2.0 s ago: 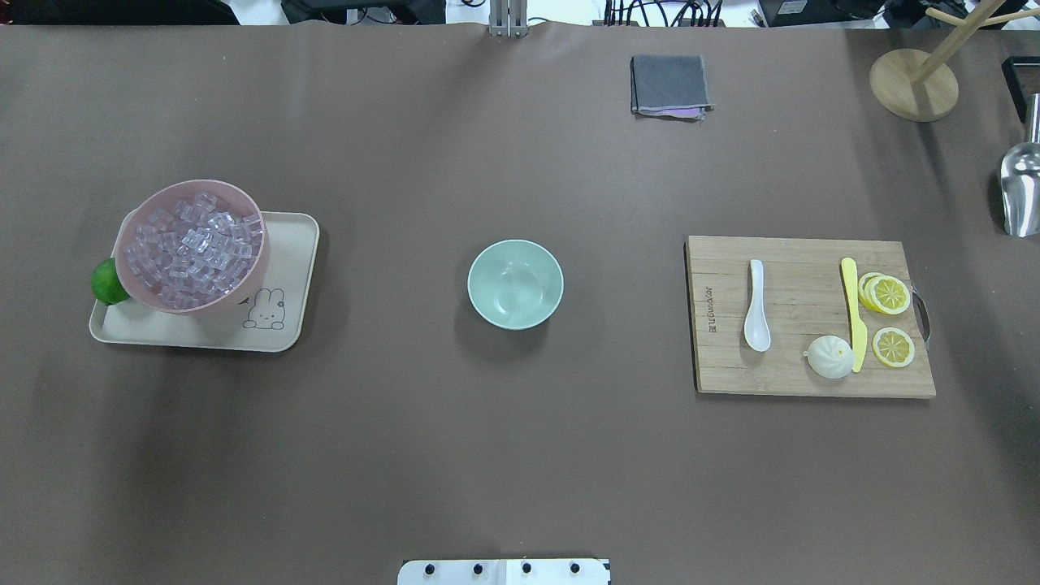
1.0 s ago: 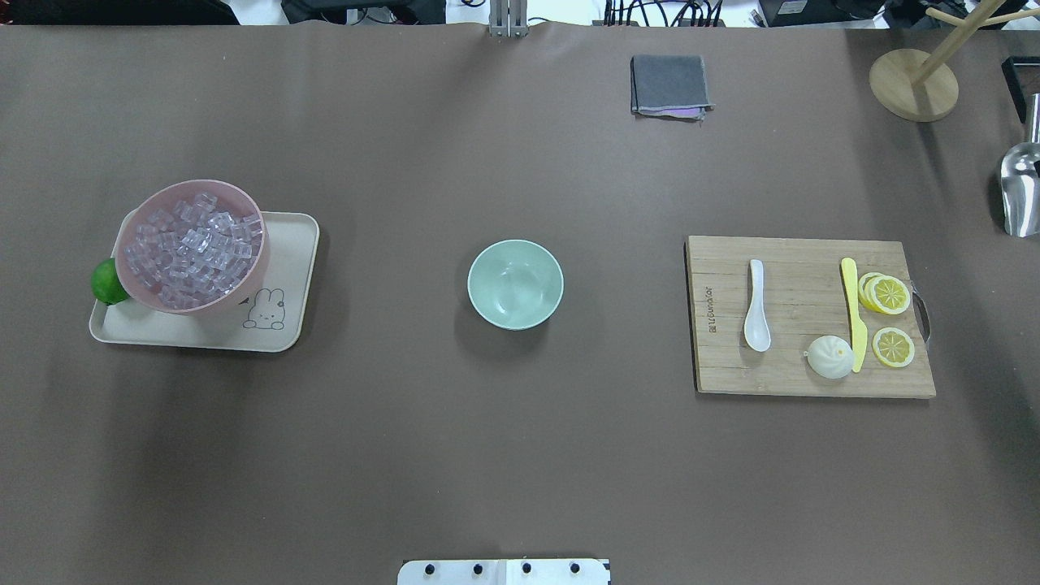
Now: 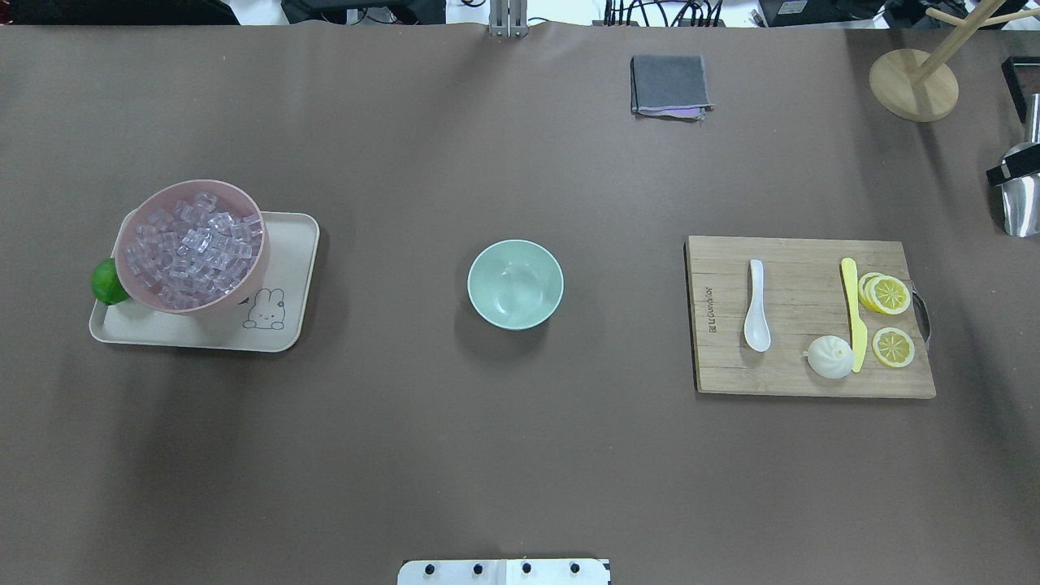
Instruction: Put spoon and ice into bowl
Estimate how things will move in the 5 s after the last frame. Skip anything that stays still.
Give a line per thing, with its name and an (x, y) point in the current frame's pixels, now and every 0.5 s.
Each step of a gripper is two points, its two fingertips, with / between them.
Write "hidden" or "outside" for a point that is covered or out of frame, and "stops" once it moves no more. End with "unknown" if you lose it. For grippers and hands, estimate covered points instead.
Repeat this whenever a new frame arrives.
white ceramic spoon: (757, 310) (757, 310) (757, 310) (757, 310) (757, 310) (757, 310) (756, 310) (756, 310) (759, 309) (720, 269) (644, 245)
robot's left gripper: outside outside outside (2, 168)/(59, 178) (60, 149)/(118, 159) (68, 148)/(127, 158) (67, 149)/(126, 159) (65, 151)/(124, 161) (65, 152)/(124, 161) (67, 152)/(127, 160) (109, 176)/(167, 189)
robot's right gripper: (994, 178)/outside (969, 192)/(1020, 179) (900, 202)/(952, 198) (811, 234)/(862, 233) (750, 283)/(797, 280) (735, 304)/(776, 302) (734, 301)/(771, 300) (749, 294)/(760, 294) (749, 289)/(759, 289) (719, 254)/(729, 255) (644, 215)/(655, 218)

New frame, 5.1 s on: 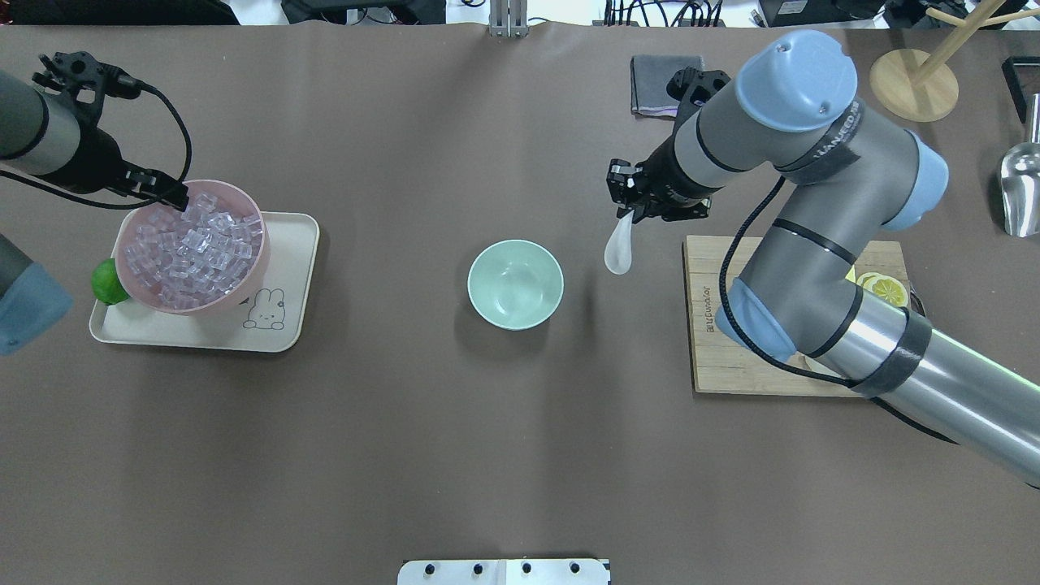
white ceramic spoon: (621, 239) (550, 246) (515, 265) (515, 274) (514, 280) (522, 281) stops
clear ice cube: (218, 252) (218, 252) (218, 252) (218, 252) (218, 252) (212, 244) (256, 223) (366, 224) (486, 257) (511, 292) (510, 309)
robot's left gripper: (127, 188)/(183, 203) (166, 223)/(215, 242) (168, 234)/(211, 254) (174, 235)/(214, 254) (185, 233)/(220, 250) (193, 234)/(209, 242) (218, 213)/(235, 220) (348, 218)/(367, 222) (489, 250)/(507, 251) (493, 265)/(525, 266) (361, 225)/(427, 234)
robot's right gripper: (620, 213)/(631, 217) (550, 218)/(560, 224) (528, 235)/(538, 241) (525, 244)/(535, 250) (516, 244)/(538, 256) (504, 227)/(560, 257) (548, 220)/(607, 249) (676, 204)/(739, 222) (793, 186)/(858, 192) (837, 180)/(902, 183) (853, 183)/(918, 183)

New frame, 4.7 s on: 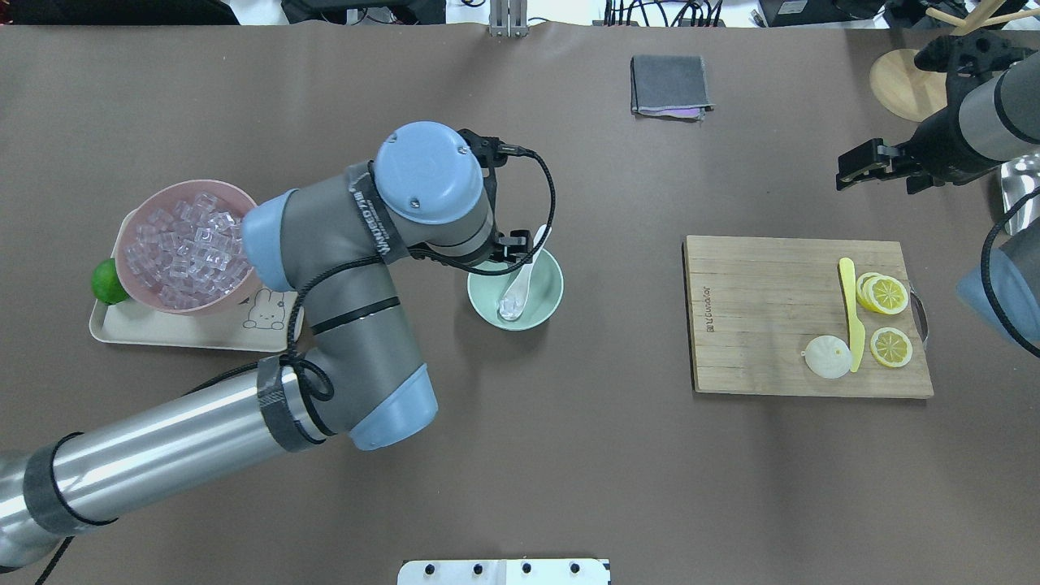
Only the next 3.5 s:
robot's left gripper: (446, 255)/(503, 259) (279, 204)/(347, 219) (45, 172)/(113, 200) outside outside outside outside outside
robot's right gripper: (840, 183)/(906, 186) (876, 177)/(940, 174) (964, 164)/(1023, 155) (1033, 166)/outside outside outside outside outside

